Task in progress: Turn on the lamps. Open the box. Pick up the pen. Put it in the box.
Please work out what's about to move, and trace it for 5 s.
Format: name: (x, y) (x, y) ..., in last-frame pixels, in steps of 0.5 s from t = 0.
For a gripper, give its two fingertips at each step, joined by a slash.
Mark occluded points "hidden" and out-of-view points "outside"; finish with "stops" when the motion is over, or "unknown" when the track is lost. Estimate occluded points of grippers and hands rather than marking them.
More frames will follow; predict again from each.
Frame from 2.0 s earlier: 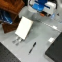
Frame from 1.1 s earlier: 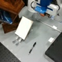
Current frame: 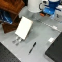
gripper: (49, 14)/(57, 17) (52, 16)/(60, 19) (52, 16)/(61, 19) (53, 16)/(61, 19) (53, 15)/(61, 18) (55, 16)/(61, 18) (57, 16)/(59, 17) (58, 17)/(58, 17) (58, 17)/(58, 17) (56, 21)/(56, 21) (56, 23)/(56, 23)

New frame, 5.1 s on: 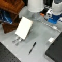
gripper: (56, 23)/(56, 23) (55, 25)/(55, 25) (54, 26)/(54, 26) (53, 27)/(53, 27) (53, 28)/(53, 28) (54, 27)/(54, 27) (54, 26)/(54, 26) (54, 24)/(54, 24) (55, 21)/(55, 21) (56, 20)/(56, 20) (54, 19)/(58, 20)

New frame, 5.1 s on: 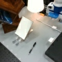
gripper: (53, 18)/(59, 20) (52, 18)/(60, 21) (51, 19)/(60, 22) (49, 22)/(58, 25) (46, 24)/(55, 28) (45, 27)/(53, 31) (44, 30)/(51, 33) (45, 33)/(52, 35) (45, 35)/(52, 36) (46, 37)/(53, 38) (48, 39)/(54, 39)

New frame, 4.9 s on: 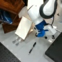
black box lid with white tab: (56, 50) (56, 50) (56, 50) (56, 50) (56, 50) (56, 50) (56, 50) (56, 50) (56, 50) (57, 49) (57, 49)
gripper: (47, 39)/(54, 39) (48, 41)/(54, 40) (49, 41)/(55, 40) (49, 41)/(55, 40) (49, 40)/(55, 40) (51, 40)/(53, 40) (52, 40)/(53, 40) (53, 40)/(53, 40) (53, 40)/(53, 40) (53, 39)/(54, 39) (55, 37)/(55, 37)

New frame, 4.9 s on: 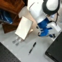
black box lid with white tab: (57, 49) (58, 48) (58, 48) (59, 49) (60, 50) hidden hidden hidden hidden hidden hidden
gripper: (54, 38)/(54, 38) (57, 36)/(57, 36) (58, 36)/(59, 36) (60, 36)/(61, 35) outside outside outside outside outside outside outside

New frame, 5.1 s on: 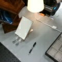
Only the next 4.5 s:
gripper: outside outside outside outside (59, 27)/outside (52, 26)/outside (44, 29)/(54, 32) (40, 31)/(50, 35) (38, 34)/(46, 38) (36, 34)/(45, 38)

